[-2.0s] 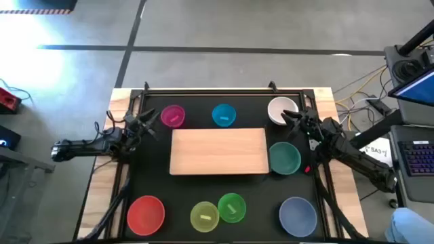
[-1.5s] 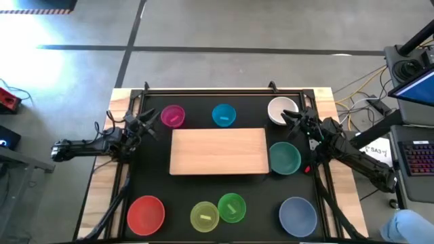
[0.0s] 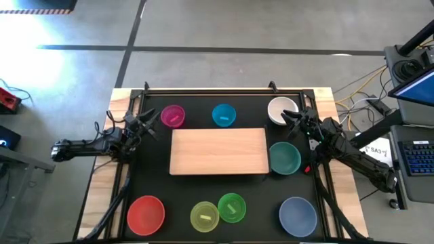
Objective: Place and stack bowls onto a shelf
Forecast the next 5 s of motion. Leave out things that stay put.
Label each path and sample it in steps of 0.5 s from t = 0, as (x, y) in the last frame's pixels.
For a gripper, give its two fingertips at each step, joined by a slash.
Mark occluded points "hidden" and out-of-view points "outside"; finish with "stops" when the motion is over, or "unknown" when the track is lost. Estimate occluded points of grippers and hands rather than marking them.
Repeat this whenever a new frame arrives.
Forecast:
right gripper: (283, 110)/(281, 114) (283, 110)/(281, 114) (283, 110)/(281, 114) (283, 110)/(281, 114) (283, 110)/(281, 114) (283, 110)/(281, 114) (283, 110)/(281, 114) (284, 109)/(281, 113) (284, 108)/(281, 113) (287, 105)/(283, 109) (289, 103)/(284, 106)

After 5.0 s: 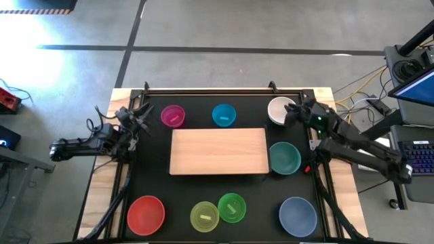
white bowl: (283, 111) (283, 111) (283, 111) (285, 111) (288, 111) (284, 100) (264, 91) (247, 116) (244, 133) (244, 142) (241, 144)
right gripper: (289, 103)/(284, 106) (291, 104)/(286, 111) (293, 105)/(287, 116) (290, 110)/(287, 119) (289, 113)/(287, 117) (288, 103)/(285, 107) (272, 96)/(270, 100) (257, 119)/(256, 123) (256, 135)/(255, 139) (256, 143)/(256, 147) (256, 143)/(256, 147)

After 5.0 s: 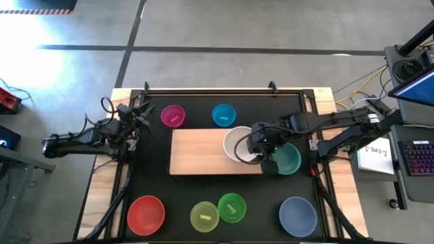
left gripper: (149, 102)/(155, 105) (151, 104)/(156, 107) (151, 104)/(157, 108) (151, 108)/(157, 111) stops
right gripper: (256, 143)/(256, 147) (254, 136)/(256, 148) (265, 121)/(267, 135) (267, 121)/(269, 134) (271, 125)/(274, 139) (275, 133)/(278, 146) (277, 137)/(279, 150) (277, 137)/(280, 150) (281, 137)/(281, 150) stops

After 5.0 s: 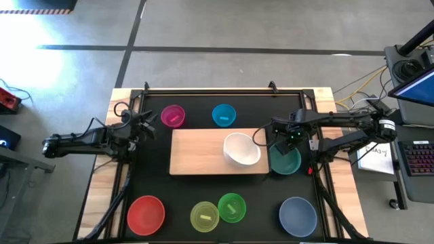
white bowl: (242, 150) (240, 152) (242, 156) (232, 165) (229, 163) (227, 161) stops
teal bowl: (284, 159) (284, 159) (278, 155) (275, 149) (276, 133) (276, 117) (265, 122) (246, 139) (230, 154) (227, 157) (227, 157)
right gripper: (280, 140)/(281, 150) (281, 142)/(281, 146) (279, 139)/(279, 143) (279, 134)/(278, 138) (284, 120)/(282, 124) (288, 107)/(286, 110) (279, 110)/(276, 113) (260, 124)/(257, 127) (244, 135)/(241, 139) (242, 136)/(238, 141) (249, 125)/(244, 134)

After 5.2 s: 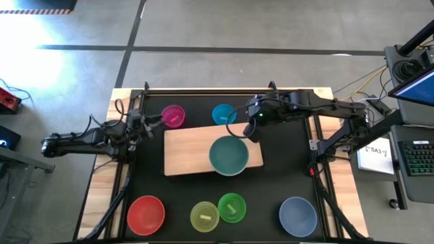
white bowl: (229, 156) (229, 156) (229, 156) (229, 156) (229, 157) (237, 166) (240, 164) stops
teal bowl: (229, 156) (229, 156) (229, 156) (229, 156) (229, 157) (237, 165) (240, 163) stops
wooden shelf: (212, 148) (212, 148) (212, 148) (212, 148) (214, 149) (219, 161) (221, 160) stops
left gripper: (162, 115)/(163, 121) (162, 115)/(164, 121) (163, 114)/(165, 120) (163, 114)/(165, 120) (163, 114)/(165, 120) (163, 114)/(166, 120) (167, 118)/(170, 123) (172, 121)/(173, 126) (177, 124)/(176, 135) (181, 129)/(178, 146) (178, 145)/(176, 159)
right gripper: (254, 117)/(249, 129) (253, 116)/(253, 131) (252, 114)/(256, 134) (252, 114)/(256, 135) (252, 113)/(255, 136) (255, 111)/(255, 136) (253, 111)/(254, 132) (250, 111)/(253, 128) (246, 115)/(250, 130) (242, 121)/(248, 134) (239, 124)/(246, 135)

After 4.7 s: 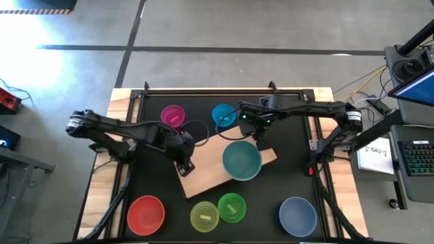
white bowl: (242, 161) (238, 162) (236, 164) (236, 164) (235, 162) (233, 160) (228, 156) (227, 153) stops
teal bowl: (242, 161) (238, 162) (236, 163) (236, 163) (235, 162) (233, 160) (228, 156) (227, 152) stops
wooden shelf: (223, 159) (222, 159) (222, 159) (222, 159) (222, 157) (224, 153) (223, 147) (221, 144) stops
left gripper: (180, 136)/(176, 152) (176, 150)/(176, 162) (176, 159)/(176, 166) (176, 161)/(177, 165) (176, 156)/(177, 161) (176, 145)/(176, 149) (176, 132)/(176, 136) (177, 126)/(177, 131) (180, 122)/(180, 130) (183, 120)/(183, 131) (194, 122)/(193, 137)
right gripper: (239, 122)/(247, 135) (239, 124)/(245, 135) (242, 126)/(246, 135) (245, 128)/(248, 135) (246, 129)/(248, 134) (248, 127)/(249, 132) (248, 125)/(248, 130) (248, 124)/(248, 129) (248, 121)/(249, 129) (249, 116)/(250, 129) (250, 115)/(252, 130)

